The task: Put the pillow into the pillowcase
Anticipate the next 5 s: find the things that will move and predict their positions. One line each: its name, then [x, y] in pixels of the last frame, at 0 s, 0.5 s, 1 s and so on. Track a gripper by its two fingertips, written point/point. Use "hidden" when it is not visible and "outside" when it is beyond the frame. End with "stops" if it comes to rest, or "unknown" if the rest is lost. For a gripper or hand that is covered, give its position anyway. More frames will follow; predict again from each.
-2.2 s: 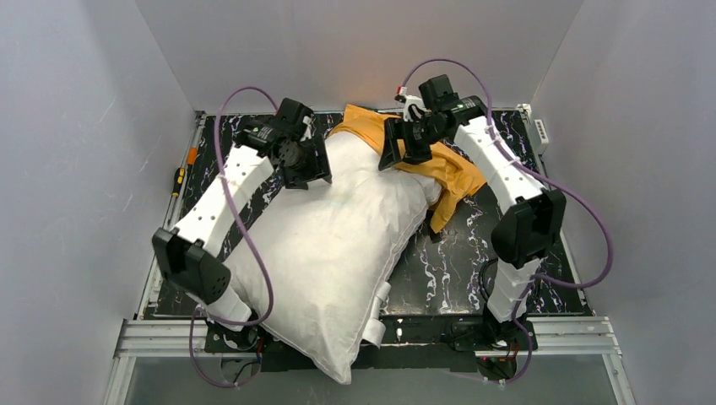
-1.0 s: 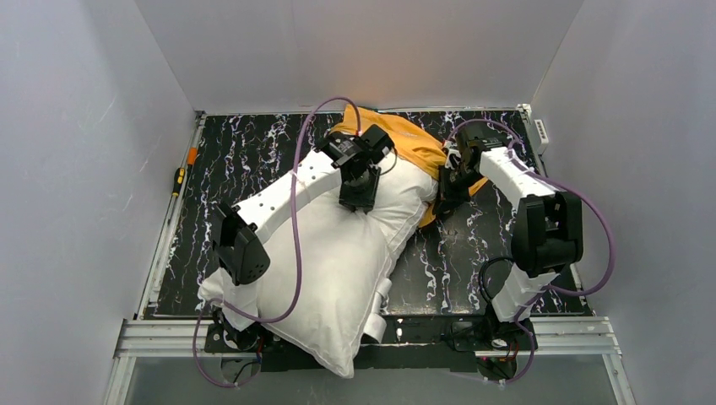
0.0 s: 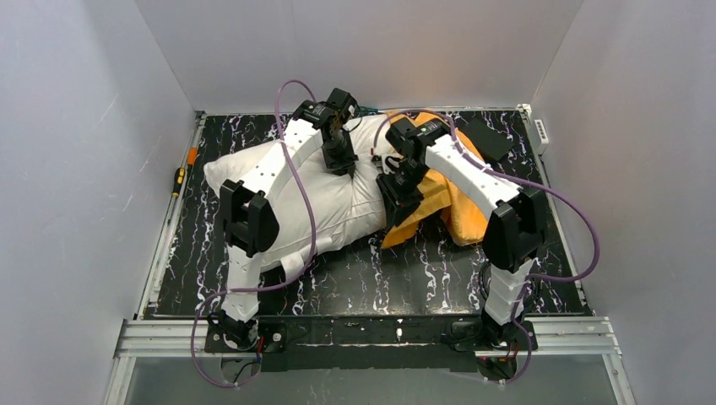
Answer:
white pillow: [318, 189] [326, 193] [335, 194] [344, 188] [349, 187] [352, 188] [355, 189] [359, 187] stops
orange pillowcase: [441, 188] [449, 186] [451, 189] [448, 195] [454, 197] [461, 196] [466, 194] [453, 187] [462, 191] [474, 187] [477, 184]
robot's left gripper: [350, 176]/[352, 176] [291, 169]/[319, 160] [250, 214]/[271, 200] [295, 193]/[295, 193] [306, 186]/[306, 185] [306, 189]/[306, 189] [306, 191]/[306, 191] [318, 176]/[318, 176] [309, 180]/[310, 180] [264, 196]/[288, 182] [282, 226]/[296, 215]
robot's right gripper: [388, 227]/[395, 226] [397, 164]/[426, 158] [420, 170]/[420, 170] [382, 163]/[382, 163] [386, 168]/[396, 169] [420, 118]/[446, 120] [422, 122]/[422, 122] [374, 128]/[374, 128] [372, 120]/[393, 126] [433, 184]/[467, 183] [467, 201]/[472, 202]

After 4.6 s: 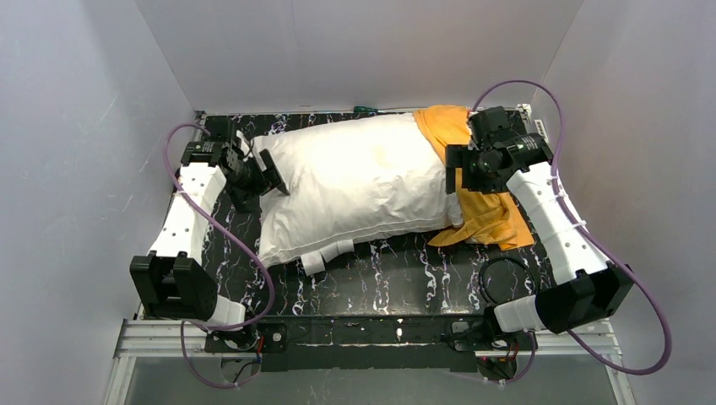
white pillow: [356, 182] [358, 182] [369, 174] [367, 171] [365, 170] [362, 168] [363, 164] [380, 159] [385, 158] [393, 143] [387, 151]
orange pillowcase: [477, 185] [477, 183] [467, 189] [464, 188] [468, 182] [472, 176] [478, 169] [500, 160] [502, 149] [506, 130] [490, 134]
robot's left gripper: [263, 207]/[287, 194] [288, 220]/[295, 214] [317, 201]/[317, 201] [314, 199]/[314, 199] [273, 209]/[293, 197] [276, 233]/[300, 219] [301, 206]/[301, 206] [310, 149]/[310, 149] [322, 163]/[322, 163] [322, 166]/[322, 166] [324, 170]/[324, 168]
robot's right gripper: [448, 190]/[482, 191] [463, 201]/[463, 201] [405, 187]/[405, 187] [399, 177]/[399, 177] [432, 178]/[462, 182] [450, 206]/[480, 217] [452, 171]/[452, 172] [468, 107]/[469, 107] [450, 101]/[450, 101] [466, 77]/[466, 77] [446, 91]/[446, 91]

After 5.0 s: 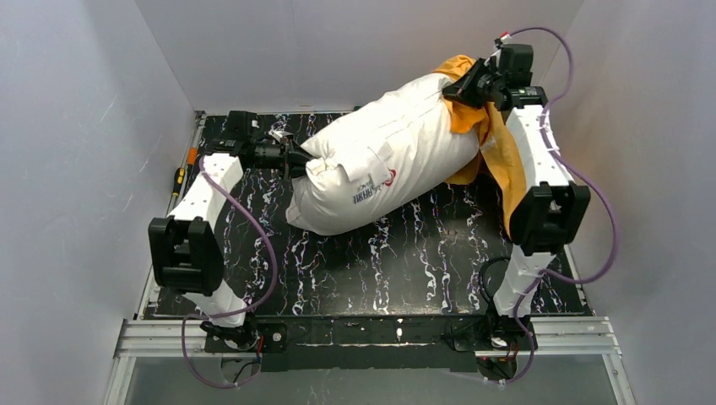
white pillow: [386, 152] [372, 142] [359, 133] [353, 128] [349, 125] stops
orange pillowcase: [489, 134] [481, 125] [473, 116] [468, 109] [464, 104] [464, 105] [463, 105] [483, 102] [470, 105] stops
robot's left gripper: [323, 169]/[324, 167] [260, 152]/[268, 125] [250, 179]/[264, 154] [263, 189]/[282, 174] [273, 180]/[295, 169] [279, 160]/[279, 160] [287, 152]/[287, 152] [282, 168]/[290, 162] [272, 171]/[292, 158] [282, 163]/[294, 153] [290, 155]/[292, 154]
robot's right gripper: [444, 91]/[444, 91] [411, 55]/[422, 61] [432, 60]/[458, 67] [439, 142]/[462, 150] [449, 125]/[471, 133] [447, 124]/[447, 124] [452, 106]/[452, 106] [522, 55]/[545, 68] [464, 97]/[492, 106] [443, 128]/[467, 135] [446, 125]/[446, 125]

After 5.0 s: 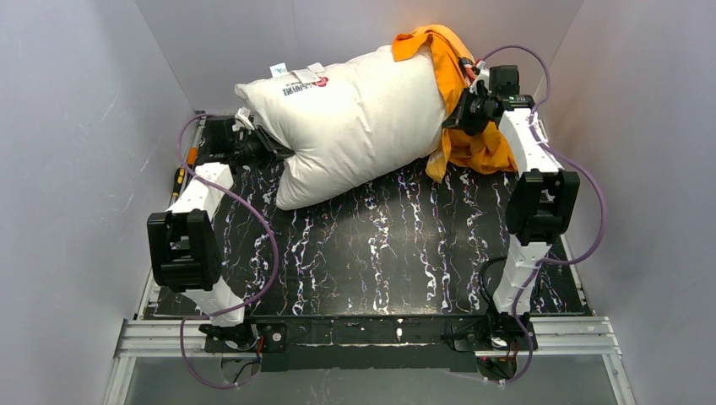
white pillow: [349, 121] [356, 152] [344, 170] [342, 176] [342, 179] [342, 182] [347, 182] [351, 182] [356, 181] [356, 181] [363, 179]
orange pillowcase: [467, 106] [457, 137] [423, 136] [422, 143] [430, 152] [438, 162] [439, 165] [440, 168] [441, 171] [444, 171] [455, 170]
robot's left gripper: [292, 154]/[293, 153] [306, 154]/[306, 154] [321, 192]/[321, 192] [285, 195]/[288, 193] [253, 201]/[277, 186] [270, 188]/[271, 187] [312, 166]/[312, 166] [293, 173]/[300, 167] [245, 182]/[269, 166] [266, 189]/[281, 174] [301, 179]/[306, 174]
robot's right gripper: [443, 124]/[443, 124] [384, 126]/[384, 126] [346, 141]/[346, 141] [367, 157]/[383, 161] [388, 120]/[419, 115] [390, 119]/[391, 118] [342, 146]/[342, 146] [361, 143]/[370, 143] [385, 115]/[415, 113] [374, 117]/[384, 118] [340, 114]/[340, 114]

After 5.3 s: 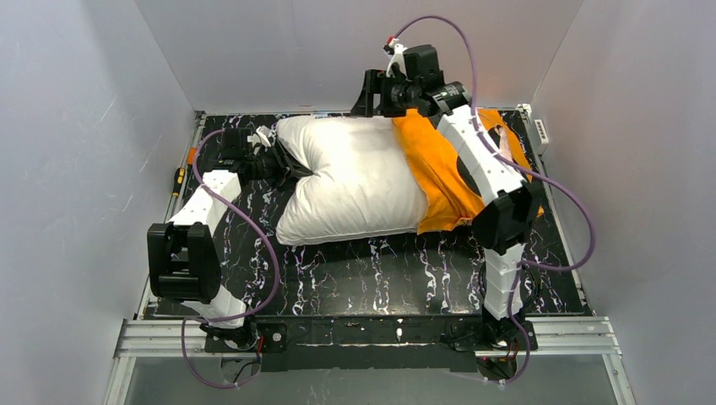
white pillow: [369, 177] [369, 178] [371, 177] [371, 172] [367, 170] [363, 170] [373, 163] [386, 155] [393, 167] stops
orange pillowcase: [463, 169] [466, 172] [459, 170] [454, 158] [445, 143] [441, 138] [448, 152] [457, 170] [466, 187] stops
robot's left gripper: [305, 180]/[311, 174] [305, 184]/[310, 179] [309, 184]/[314, 179] [319, 175]/[323, 170] [291, 182]/[304, 169] [303, 221]/[314, 209] [326, 193]/[326, 193] [345, 168]/[345, 168] [313, 186]/[327, 174] [297, 167]/[312, 154] [316, 162]/[318, 159]
robot's right gripper: [352, 112]/[374, 112] [391, 129]/[407, 126] [377, 109]/[377, 109] [325, 127]/[327, 128] [389, 139]/[421, 133] [436, 172]/[442, 171] [405, 174]/[405, 174] [335, 173]/[335, 173] [364, 136]/[389, 133] [378, 133]/[399, 130] [386, 119]/[386, 119]

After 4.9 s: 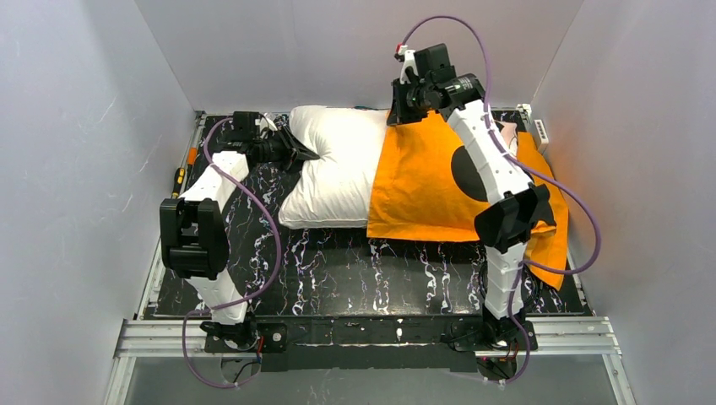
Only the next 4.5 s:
white pillow: [392, 168] [396, 162] [396, 155] [386, 161] [380, 166] [380, 166] [381, 166] [382, 165] [386, 160] [392, 150]
orange pillowcase: [464, 187] [459, 176] [440, 136] [443, 137] [445, 139] [445, 139] [446, 138] [447, 138] [441, 139] [418, 125]
robot's left gripper: [314, 163]/[318, 158] [347, 154]/[348, 153] [342, 169]/[346, 166] [285, 182]/[309, 168] [255, 194]/[283, 181] [303, 212]/[316, 191] [316, 203]/[326, 187] [320, 197]/[323, 192] [324, 188]/[324, 188] [337, 190]/[337, 190]
robot's right gripper: [387, 122]/[387, 122] [347, 120]/[347, 120] [333, 123]/[334, 123] [343, 145]/[370, 137] [388, 123]/[419, 119] [384, 129]/[414, 125] [375, 138]/[397, 131] [392, 120]/[392, 120] [355, 136]/[355, 136] [325, 156]/[325, 156]

